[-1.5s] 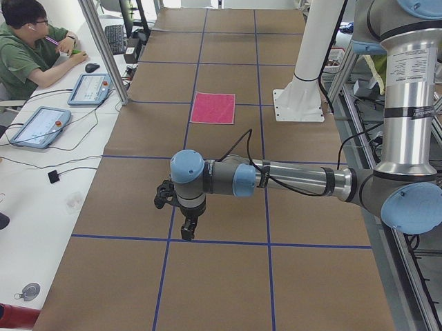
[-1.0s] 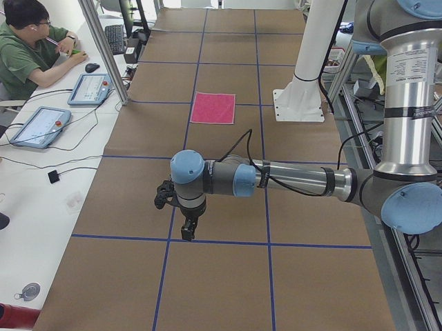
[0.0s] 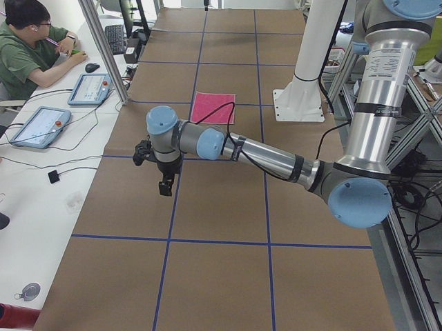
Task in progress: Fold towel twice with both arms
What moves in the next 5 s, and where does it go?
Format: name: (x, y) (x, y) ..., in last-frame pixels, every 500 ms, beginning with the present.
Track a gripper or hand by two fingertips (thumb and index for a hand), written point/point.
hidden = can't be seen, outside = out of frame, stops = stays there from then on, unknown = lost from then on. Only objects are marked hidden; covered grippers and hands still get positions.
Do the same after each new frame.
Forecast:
robot's left gripper: (170, 187)/(178, 168) (180, 138)/(185, 122) (203, 120)/(203, 105) (224, 119)/(221, 105) (229, 123)/(226, 110) (231, 125)/(228, 112) (232, 125)/(230, 113) (232, 124)/(230, 115) (232, 123)/(230, 116) (231, 119)/(231, 118) (231, 115)/(231, 114)
robot's right gripper: (206, 13)/(208, 7) (196, 26)/(199, 20) (197, 34)/(199, 30) (201, 45)/(204, 42) (203, 48)/(206, 45) (203, 49)/(206, 46) (204, 49)/(206, 46) (203, 49)/(206, 46) (204, 49)/(206, 46) (204, 49)/(206, 46) (207, 56)/(211, 53)

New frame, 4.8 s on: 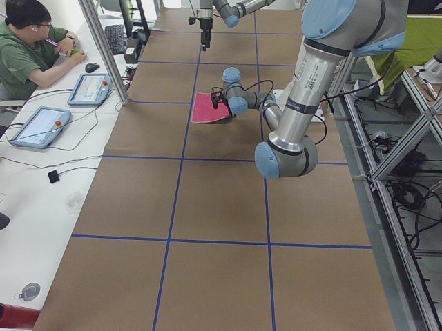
robot's right gripper: (205, 51)/(208, 48) (211, 68)/(216, 65) (221, 83)/(225, 79) (226, 88)/(229, 85) (226, 92)/(229, 90) (227, 94)/(230, 92) (228, 95)/(231, 93) (228, 96)/(231, 94) (227, 96)/(231, 94) stops

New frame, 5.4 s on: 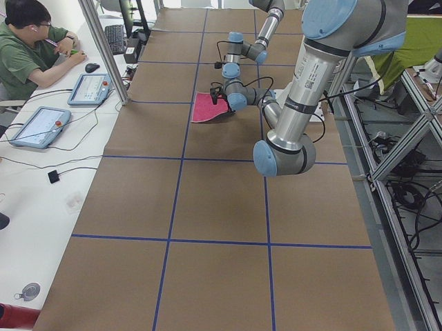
robot's left gripper: (231, 110)/(231, 110) (231, 108)/(231, 107) (222, 106)/(222, 106) (219, 106)/(219, 106) (216, 106)/(216, 105) (213, 107)/(213, 107) (209, 111)/(209, 110) (207, 112)/(207, 112) (207, 113)/(206, 113) (207, 113)/(206, 113) (208, 116)/(205, 106)
robot's right gripper: (230, 97)/(230, 97) (230, 94)/(231, 94) (228, 93)/(228, 93) (218, 89)/(218, 89) (213, 93)/(213, 93) (211, 94)/(211, 94) (210, 93)/(210, 93) (209, 93)/(209, 93) (208, 94)/(208, 94) (206, 94)/(208, 93) (203, 91)/(209, 90)

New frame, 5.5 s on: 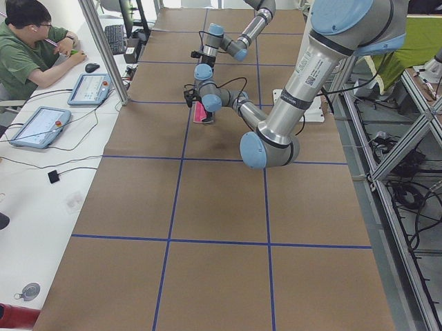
stick with green handle: (52, 41) (52, 41) (52, 41) (52, 41) (52, 40) (52, 40) (50, 33) (54, 30) (59, 28) (64, 28) (64, 28)
hand on the left: (77, 53)/(85, 52) (77, 53)/(85, 52) (77, 53)/(85, 52) (77, 53)/(85, 52) (77, 53)/(85, 52) (77, 53)/(85, 52) (74, 52)/(81, 51) (70, 51)/(78, 50) (68, 50)/(76, 49) stops
hand on the right: (56, 51)/(68, 56) (56, 51)/(68, 56) (56, 51)/(68, 56) (56, 51)/(68, 56) (56, 50)/(68, 56) (57, 50)/(68, 55) (55, 42)/(61, 48) (57, 38)/(60, 44) (61, 37)/(63, 43) (65, 37)/(66, 41) (65, 37)/(66, 42)
robot's left gripper: (208, 116)/(205, 106) (208, 119)/(204, 106) (209, 117)/(205, 104) (209, 114)/(204, 101) (207, 112)/(203, 99) (206, 112)/(202, 99) (206, 108)/(202, 95) stops
robot's right gripper: (199, 88)/(206, 87) (193, 78)/(201, 78) (190, 72)/(199, 72) (190, 69)/(198, 69) (190, 67)/(199, 67) (189, 66)/(198, 66) stops

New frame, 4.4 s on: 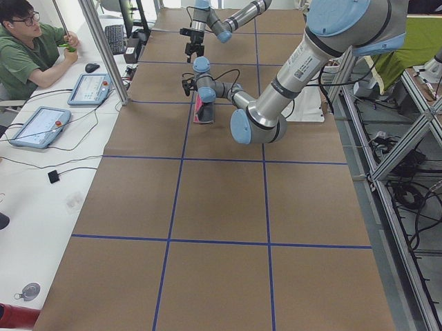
stick with green handle: (64, 28) (64, 28) (64, 28) (68, 29) (73, 30) (79, 30) (80, 33) (81, 35) stops
hand on the right: (65, 37)/(66, 41) (65, 37)/(66, 42) (65, 37)/(66, 42) (69, 39)/(69, 45) (73, 42)/(74, 49) (77, 44)/(79, 52) (76, 45)/(78, 53) stops
robot's left gripper: (204, 104)/(200, 92) (205, 106)/(200, 93) (204, 107)/(200, 94) (202, 107)/(198, 94) (199, 105)/(195, 92) (194, 105)/(190, 92) (185, 100)/(181, 87) (173, 97)/(169, 83) (167, 99)/(163, 84) stops
robot's right gripper: (189, 63)/(198, 64) (189, 63)/(198, 64) (189, 63)/(198, 63) (189, 61)/(197, 62) (188, 59)/(197, 60) (188, 58)/(197, 59) (189, 59)/(198, 59) (196, 70)/(204, 69) (201, 83)/(209, 81) (204, 90)/(211, 87) (206, 94)/(213, 91)

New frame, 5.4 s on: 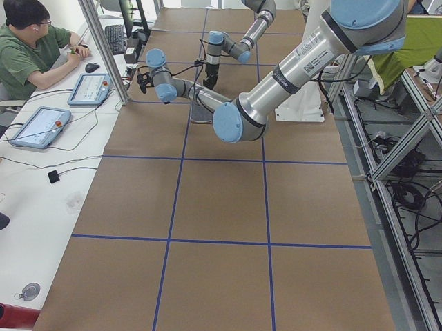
pink and grey towel: (202, 108) (202, 104) (203, 99) (214, 101) (223, 103) (230, 105) (233, 107) stops
robot's left gripper: (167, 103)/(163, 88) (167, 104)/(163, 89) (167, 104)/(163, 89) (167, 104)/(163, 89) (167, 106)/(163, 91) (167, 106)/(163, 92) (169, 109)/(164, 94) (186, 106)/(179, 92) (223, 103)/(215, 91) (247, 110)/(239, 99) (256, 114)/(248, 102)
robot's right gripper: (208, 95)/(211, 93) (208, 92)/(208, 91) (207, 81)/(207, 81) (223, 83)/(223, 83) (243, 94)/(243, 94) (244, 99)/(246, 98) (229, 89)/(236, 87) (208, 61)/(217, 60) (199, 47)/(206, 46) stops

